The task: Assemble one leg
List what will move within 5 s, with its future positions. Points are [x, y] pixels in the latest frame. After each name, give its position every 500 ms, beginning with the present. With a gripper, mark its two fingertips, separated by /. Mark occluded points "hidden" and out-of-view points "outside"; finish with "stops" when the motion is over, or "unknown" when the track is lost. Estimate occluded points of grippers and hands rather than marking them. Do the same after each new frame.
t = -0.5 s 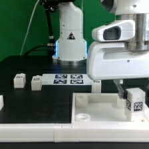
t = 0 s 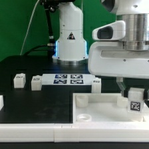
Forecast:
white table leg with tags: [136, 105] [136, 105] [136, 105] [137, 105] [137, 105] [137, 105] [136, 105] [131, 105] [126, 105] [122, 104] [125, 105]
white square tabletop: [112, 109] [112, 109] [112, 109] [112, 109] [112, 109] [112, 109] [111, 109] [106, 109] [101, 108] [98, 107] [100, 108]
gripper: [129, 97]/[144, 98] [130, 95]/[141, 99] [131, 95]/[137, 99] [125, 93]/[145, 101] [125, 94]/outside [125, 95]/outside [125, 96]/outside [130, 96]/[144, 96] [121, 94]/[134, 97] [116, 93]/[129, 97] [110, 91]/[136, 99]

